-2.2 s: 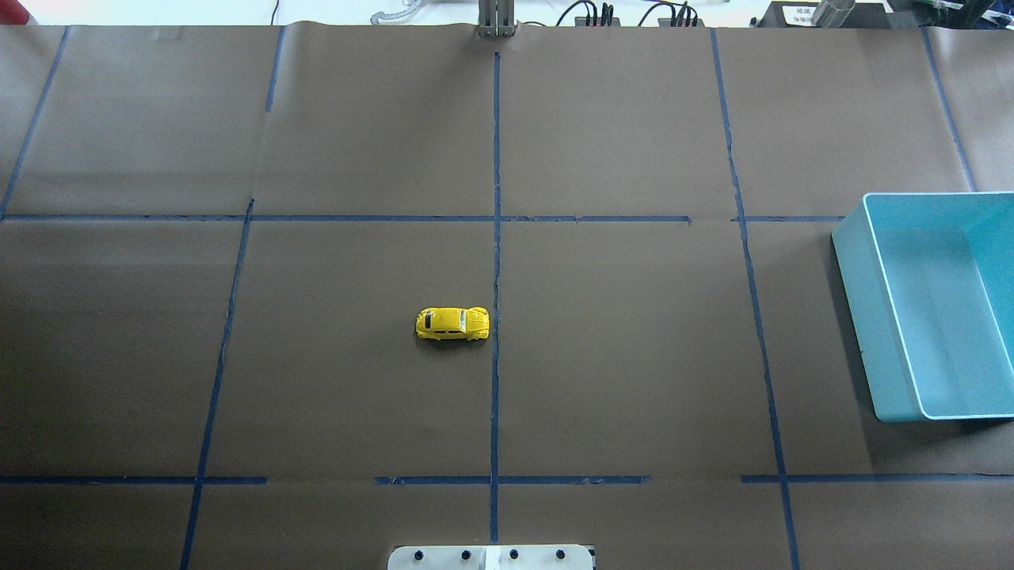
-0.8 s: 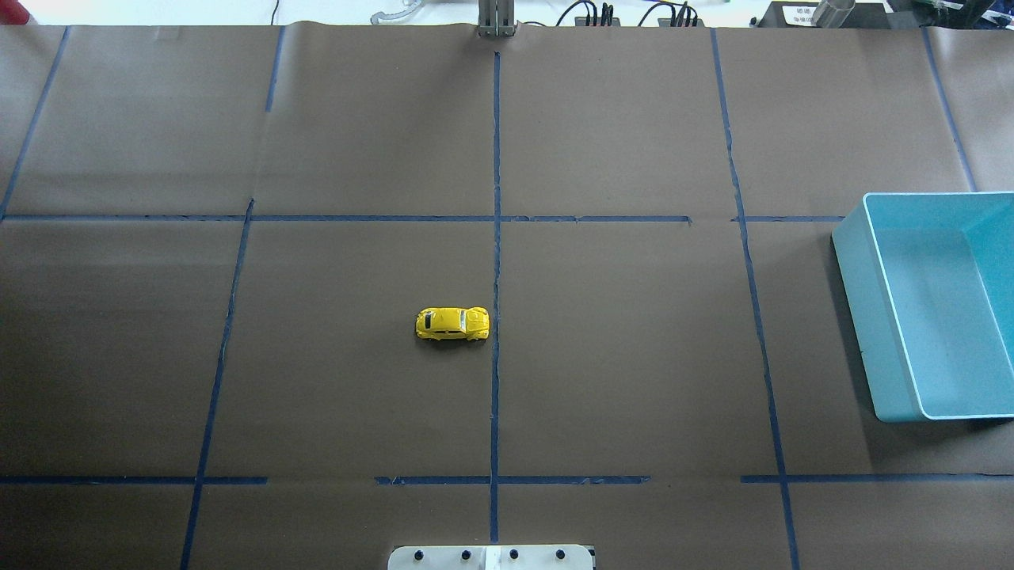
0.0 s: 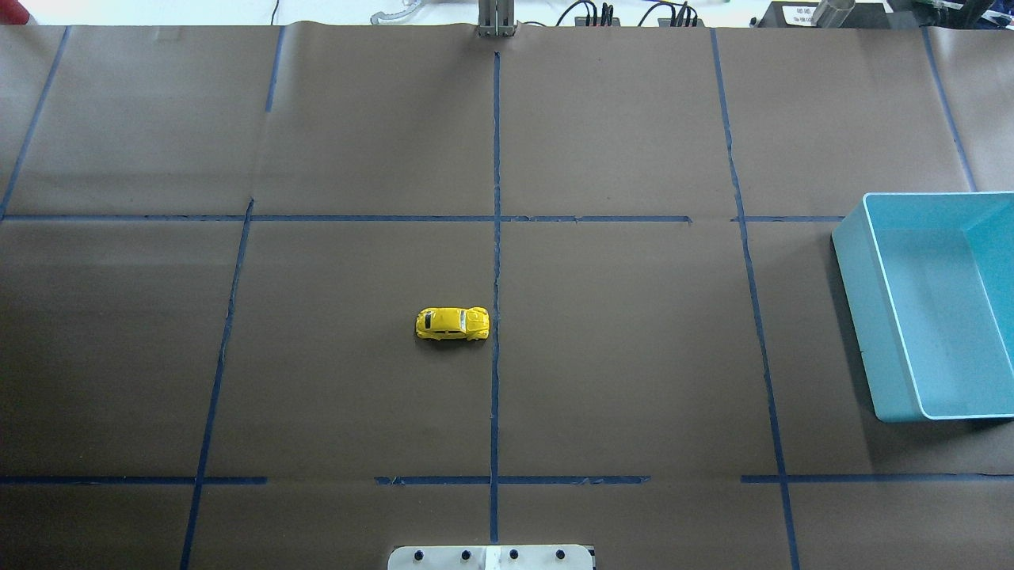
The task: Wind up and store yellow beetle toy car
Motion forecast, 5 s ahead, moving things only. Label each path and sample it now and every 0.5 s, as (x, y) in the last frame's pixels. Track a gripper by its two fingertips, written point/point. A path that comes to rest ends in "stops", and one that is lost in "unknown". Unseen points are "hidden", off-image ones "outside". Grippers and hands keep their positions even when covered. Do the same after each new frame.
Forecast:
robot's left gripper: outside outside (92, 156)/(139, 212) (230, 203)/(254, 270) (381, 293)/(374, 359) (424, 304)/(414, 365) (443, 280)/(435, 339) (467, 275)/(461, 332) (472, 294)/(465, 350) stops

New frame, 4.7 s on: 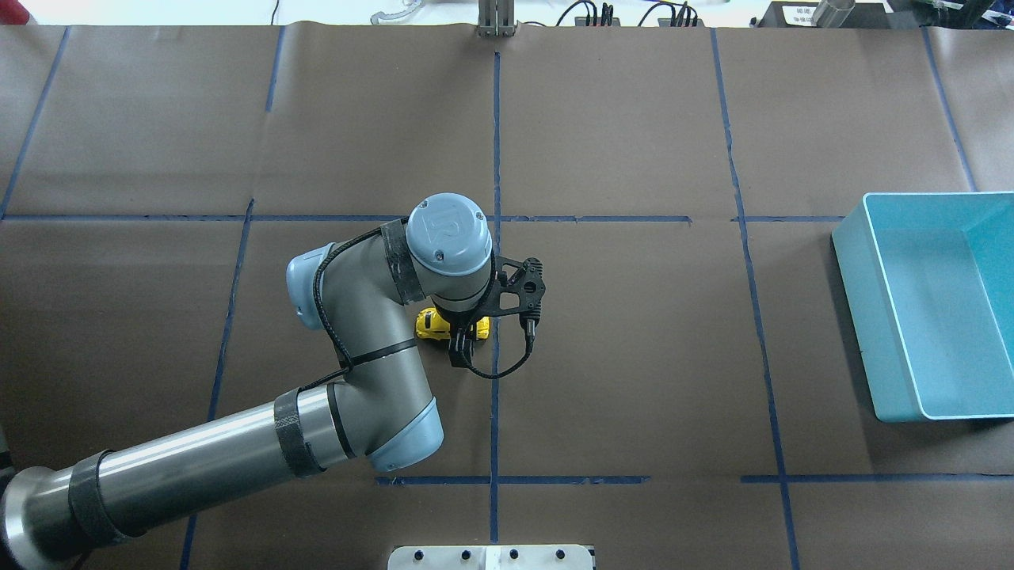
yellow beetle toy car: (453, 323) (453, 323) (452, 325) (457, 311) (466, 301) (467, 301) (441, 302) (403, 298) (374, 295) (456, 297) (689, 303)
robot's left gripper: (471, 298)/(466, 353) (470, 302)/(466, 352) (467, 311)/(464, 343) (470, 297)/(467, 327) (485, 287)/(482, 317) (485, 288)/(482, 318) (471, 297)/(466, 327) (432, 287)/(427, 317) (377, 279)/(371, 311) (354, 259)/(344, 313) (329, 253)/(321, 308)

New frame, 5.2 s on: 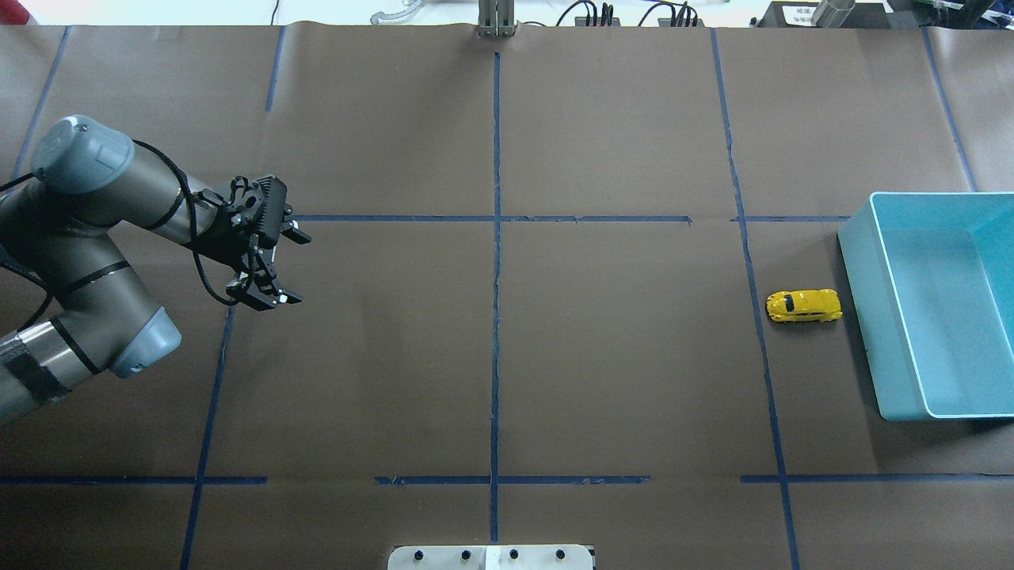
robot's left gripper: (307, 246)/(298, 300) (216, 212)/(214, 263) (88, 193)/(105, 237) outside/(8, 214) outside outside outside outside outside outside outside
robot's right gripper: outside outside outside outside outside outside (938, 265)/(966, 223) (851, 296)/(859, 240) (813, 325)/(810, 268) (802, 344)/(796, 289) (800, 344)/(792, 291)

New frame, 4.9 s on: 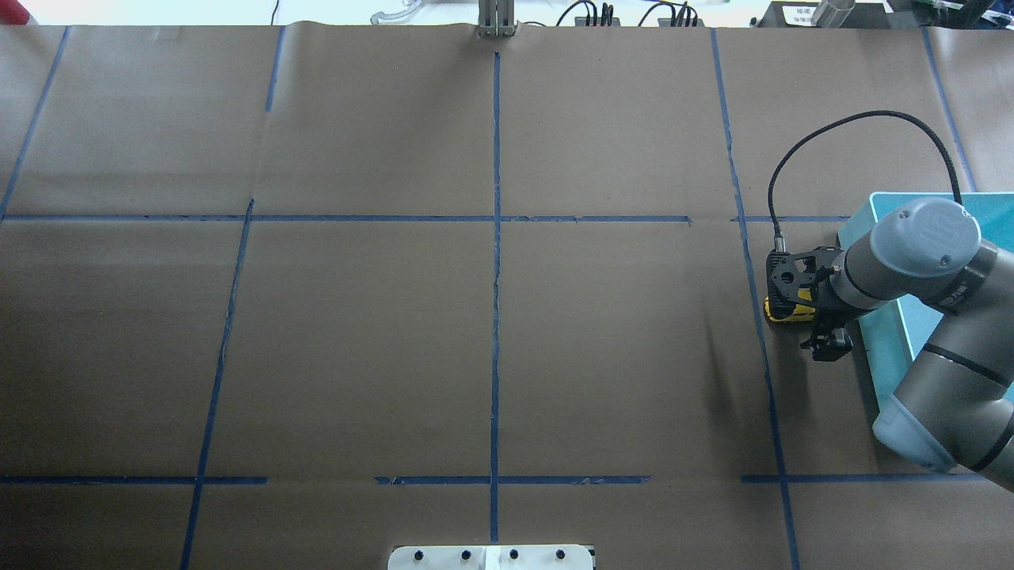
yellow beetle toy car: (802, 306) (805, 298) (808, 290) (850, 293) (914, 302) (978, 311) (976, 312) (967, 313) (951, 311) stops
robot's right gripper: (800, 346)/(793, 292) (796, 331)/(791, 296) (795, 314)/(793, 286) (853, 305)/(851, 274) (941, 315)/(934, 284) (977, 324)/(966, 295) (967, 324)/(957, 296) (956, 324)/(947, 297) (941, 323)/(932, 296) (942, 337)/(926, 291) (977, 325)/(963, 269)

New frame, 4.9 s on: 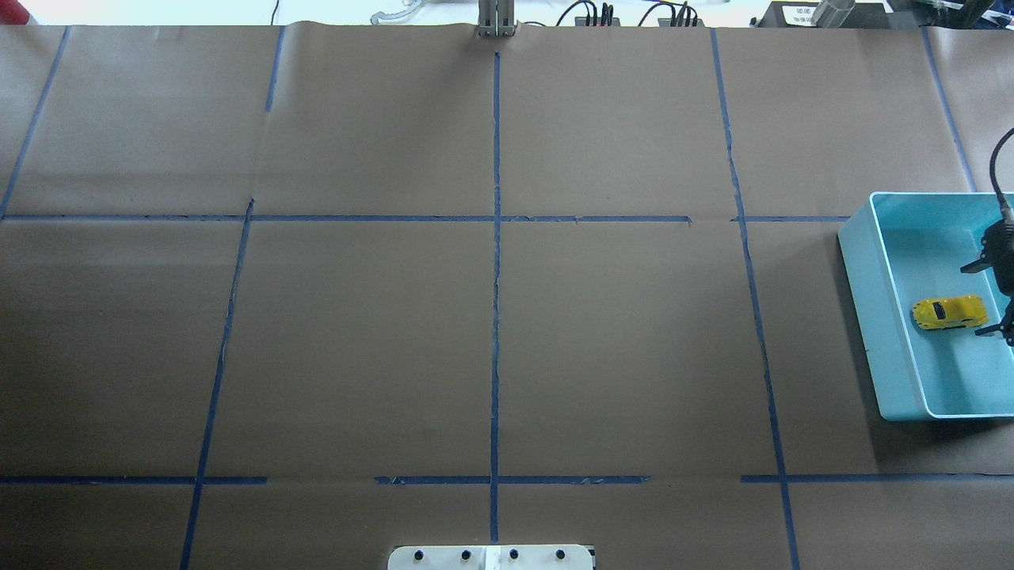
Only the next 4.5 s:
robot's right gripper: (966, 330)/(950, 274) outside outside outside outside outside outside outside outside outside

